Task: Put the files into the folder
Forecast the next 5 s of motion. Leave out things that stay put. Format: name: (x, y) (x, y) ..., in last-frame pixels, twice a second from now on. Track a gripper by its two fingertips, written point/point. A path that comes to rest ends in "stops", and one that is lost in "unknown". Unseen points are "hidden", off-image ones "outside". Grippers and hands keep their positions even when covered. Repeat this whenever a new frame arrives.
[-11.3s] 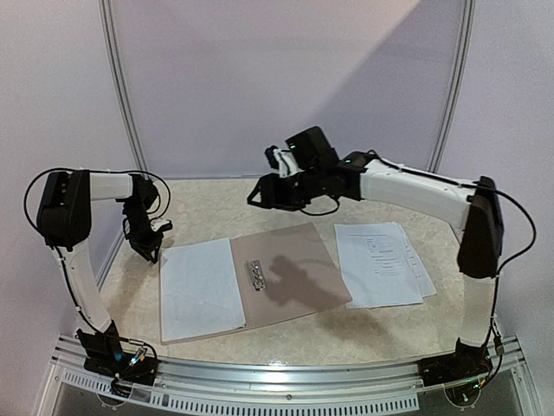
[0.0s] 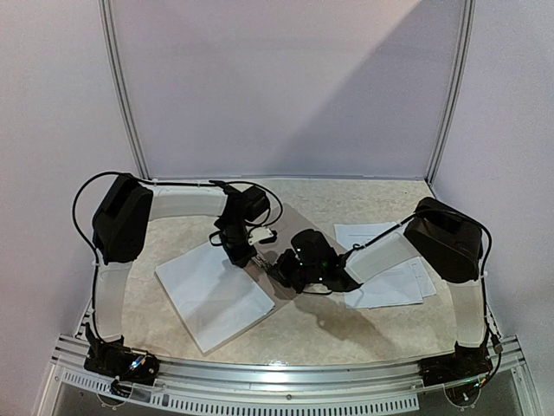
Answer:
robot's left gripper: (238, 264)/(241, 269) (238, 264)/(240, 269) (237, 263)/(240, 269) (238, 264)/(240, 270) (237, 262)/(239, 269) (233, 260)/(234, 266) (231, 258)/(233, 265) (241, 242)/(245, 248) (243, 242)/(246, 245) (230, 252)/(234, 256) (248, 253)/(250, 255)
robot's right gripper: (270, 272)/(271, 272) (271, 272)/(271, 272) (272, 272)/(272, 272) (273, 271)/(273, 271) (279, 264)/(279, 264) (279, 259)/(281, 261) (270, 261)/(273, 265) (269, 261)/(271, 264) (268, 260)/(269, 262) (266, 263)/(267, 265) (265, 264)/(266, 265)

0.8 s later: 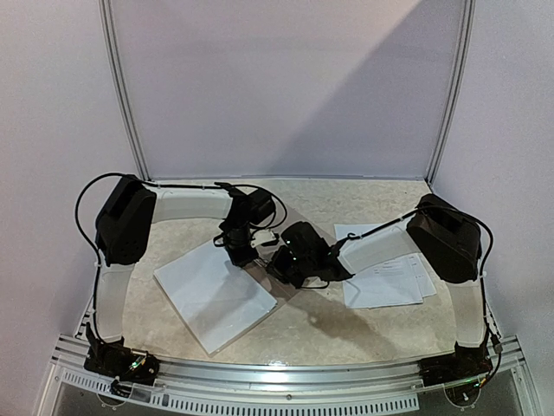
robot's left gripper: (237, 263)/(240, 269) (238, 264)/(240, 270) (238, 263)/(240, 270) (234, 261)/(236, 267) (231, 259)/(233, 266) (232, 255)/(235, 263) (243, 239)/(246, 243) (235, 247)/(239, 251) (238, 246)/(241, 251) (253, 265)/(254, 267) (253, 267)/(254, 268)
robot's right gripper: (271, 272)/(272, 272) (273, 272)/(273, 272) (274, 267)/(274, 267) (280, 260)/(281, 260) (274, 260)/(276, 264) (268, 261)/(270, 264) (268, 261)/(269, 263) (267, 262)/(268, 263) stops

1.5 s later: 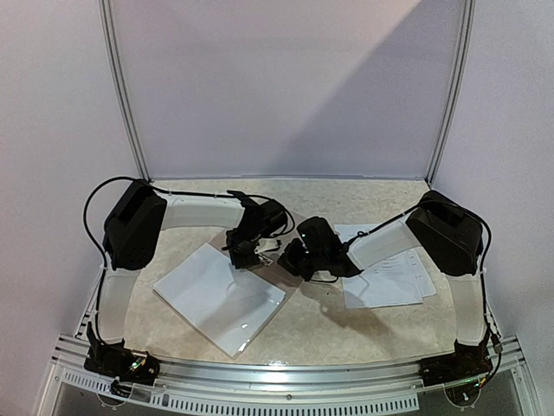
robot's left gripper: (234, 261)/(236, 267) (231, 259)/(233, 266) (232, 255)/(235, 263) (243, 239)/(246, 243) (235, 247)/(239, 251) (238, 246)/(241, 251) (253, 265)/(254, 267) stops
robot's right gripper: (280, 260)/(281, 260) (274, 260)/(276, 264) (268, 261)/(270, 264) (268, 261)/(269, 263) (267, 262)/(268, 263) (265, 264)/(267, 265) stops

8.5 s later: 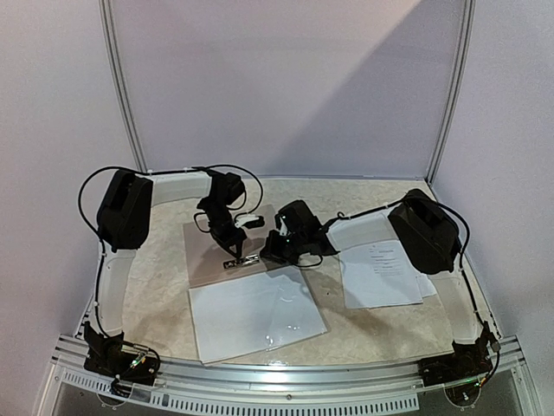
open tan folder with metal clip: (247, 283) (249, 286) (251, 289) (252, 292) stops
robot's left gripper: (238, 260)/(238, 260) (242, 270)/(242, 270) (244, 273)/(244, 273) (244, 274)/(244, 274) (244, 274)/(244, 274) (244, 274)/(244, 274) (244, 274)/(244, 274) (242, 274)/(242, 274) stops
robot's right gripper: (262, 255)/(262, 255) (269, 258)/(273, 259) (266, 262)/(271, 265) (265, 268)/(267, 269) (265, 270)/(266, 271) (266, 272)/(266, 272) (265, 272)/(265, 272) (262, 270)/(262, 270) (261, 269)/(261, 269) (259, 266)/(259, 266) (256, 262)/(256, 262)

